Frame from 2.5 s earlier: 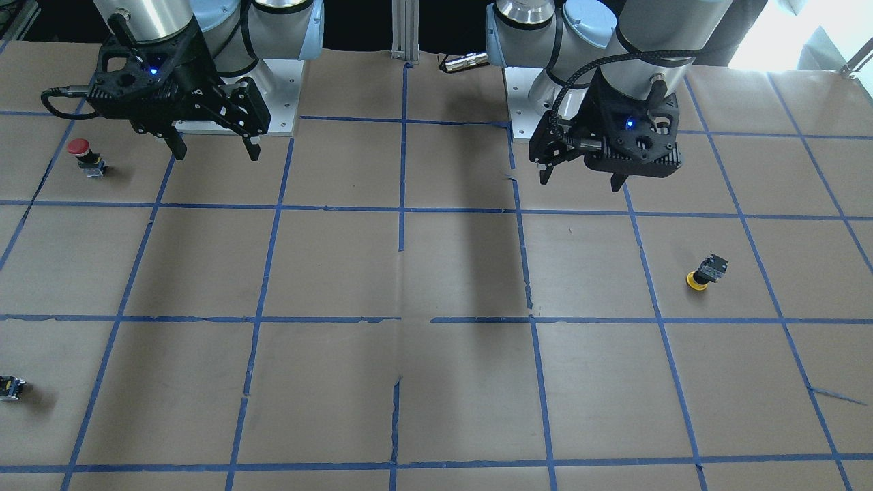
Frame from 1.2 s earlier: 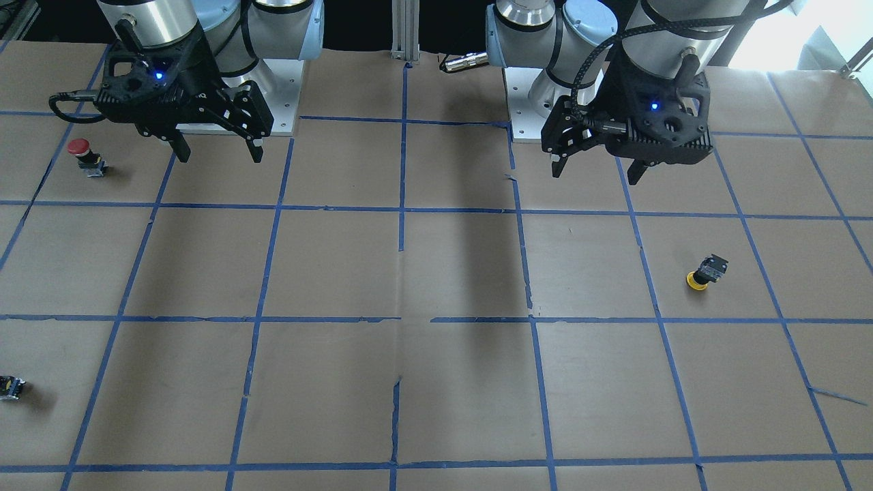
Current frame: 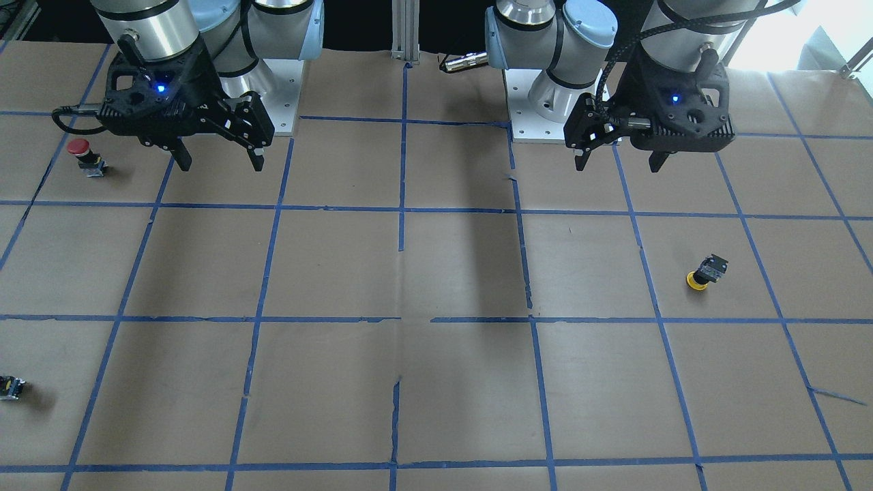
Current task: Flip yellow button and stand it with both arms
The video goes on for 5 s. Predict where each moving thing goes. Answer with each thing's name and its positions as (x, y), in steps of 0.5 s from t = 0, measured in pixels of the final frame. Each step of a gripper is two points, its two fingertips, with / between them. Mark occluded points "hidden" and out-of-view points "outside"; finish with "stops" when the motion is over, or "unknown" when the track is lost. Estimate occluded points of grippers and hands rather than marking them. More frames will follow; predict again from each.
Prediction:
yellow push button: (707, 271) (707, 271) (707, 271) (707, 271) (707, 271) (707, 271) (707, 271) (707, 271) (708, 273) (693, 270) (665, 261)
robot's left gripper: (649, 169)/(581, 167) (663, 169)/(596, 161) (695, 188)/(632, 173) (743, 220)/(684, 200) (736, 241)/(683, 220) (740, 262)/(692, 240) (738, 285)/(693, 260) (736, 282)/(693, 257) (721, 277)/(699, 264) (723, 276)/(704, 265) (674, 268)/(656, 253)

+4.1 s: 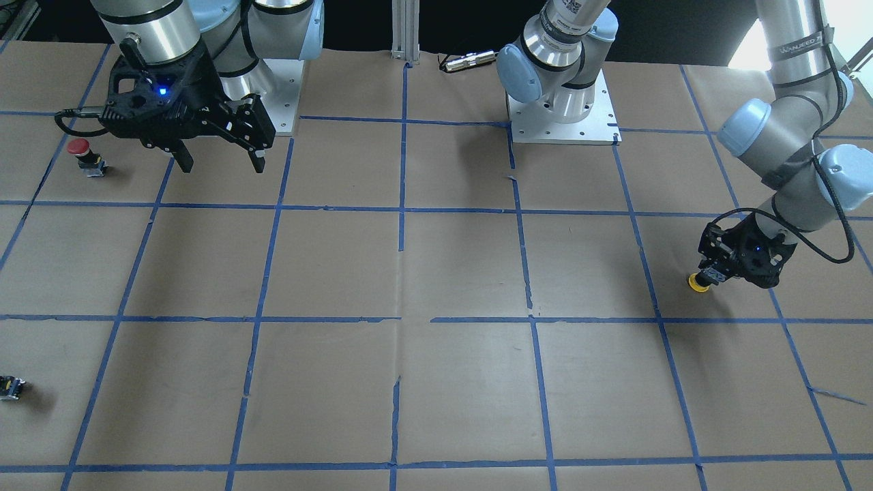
yellow push button: (708, 274) (687, 268) (638, 249) (534, 206) (430, 162) (398, 137) (378, 115) (370, 104) stops
robot's left gripper: (720, 277)/(701, 266) (719, 275)/(700, 262) (649, 263)/(632, 247) (533, 223)/(521, 205) (429, 167)/(421, 146) (381, 119)/(375, 95) (374, 113)/(369, 89) (373, 109)/(368, 85) (371, 105)/(368, 80) stops
robot's right gripper: (258, 168)/(192, 168) (258, 168)/(192, 168) (258, 168)/(192, 168) (258, 168)/(192, 168) (258, 168)/(192, 168) (258, 168)/(192, 168) (251, 168)/(188, 168) (273, 143)/(232, 143) (297, 120)/(281, 105) (305, 93)/(303, 70) (328, 99)/(322, 75)

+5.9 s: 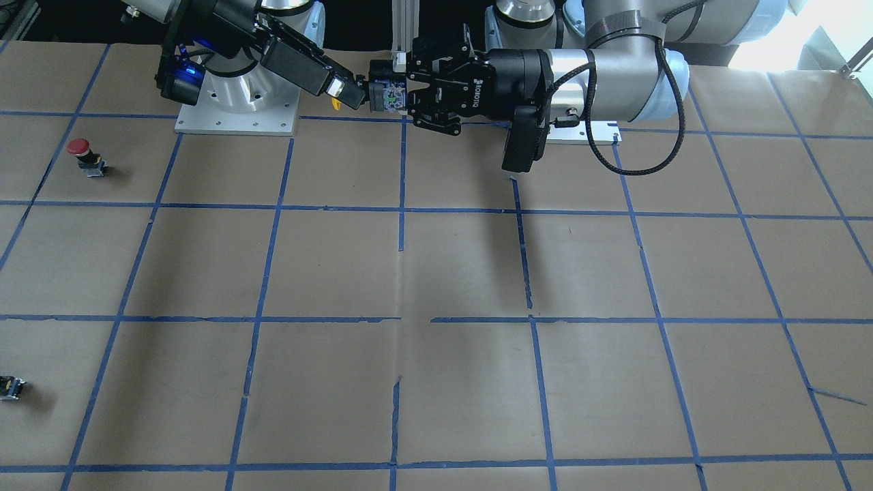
yellow push button: (370, 94) (370, 93) (369, 92) (339, 105) (292, 122) (233, 146) (166, 175) (112, 199) (77, 215) (43, 230) (52, 239)
robot's left gripper: (370, 98)/(367, 72) (370, 99)/(367, 73) (380, 113)/(374, 64) (402, 134)/(384, 92) (472, 172)/(432, 139) (558, 189)/(504, 169) (618, 188)/(555, 175) (630, 187)/(565, 175) stops
robot's right gripper: (358, 99)/(347, 80) (362, 97)/(356, 86) (359, 98)/(353, 89) (328, 111)/(319, 103) (297, 127)/(277, 129) (249, 140)/(223, 149) (184, 171)/(160, 186) (117, 196)/(99, 215) (74, 217)/(62, 235) (52, 230)/(43, 246) (57, 232)/(48, 248)

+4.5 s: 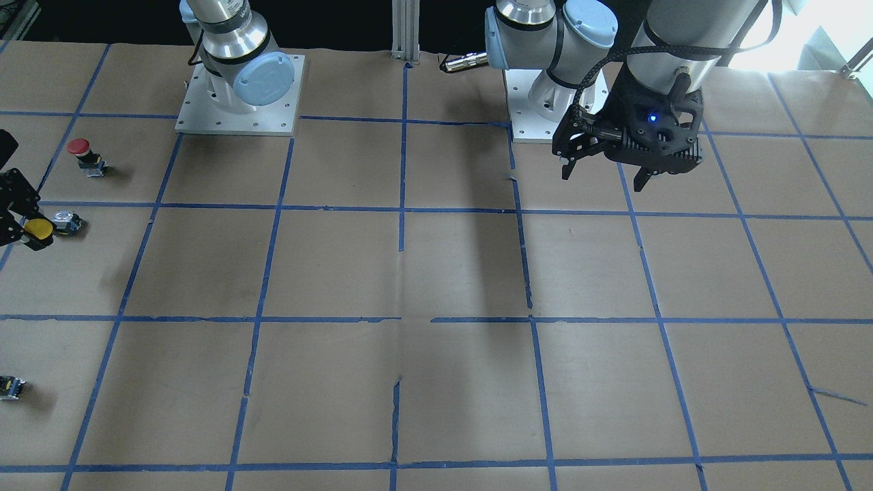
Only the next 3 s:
yellow push button: (40, 232) (53, 240) (66, 248) (72, 252) stops
robot's right gripper: (52, 230)/(42, 247) (58, 232)/(49, 248) (66, 233)/(54, 255) (53, 219)/(25, 259) (45, 218)/(7, 266) (88, 213)/(31, 263) (169, 193)/(96, 218)

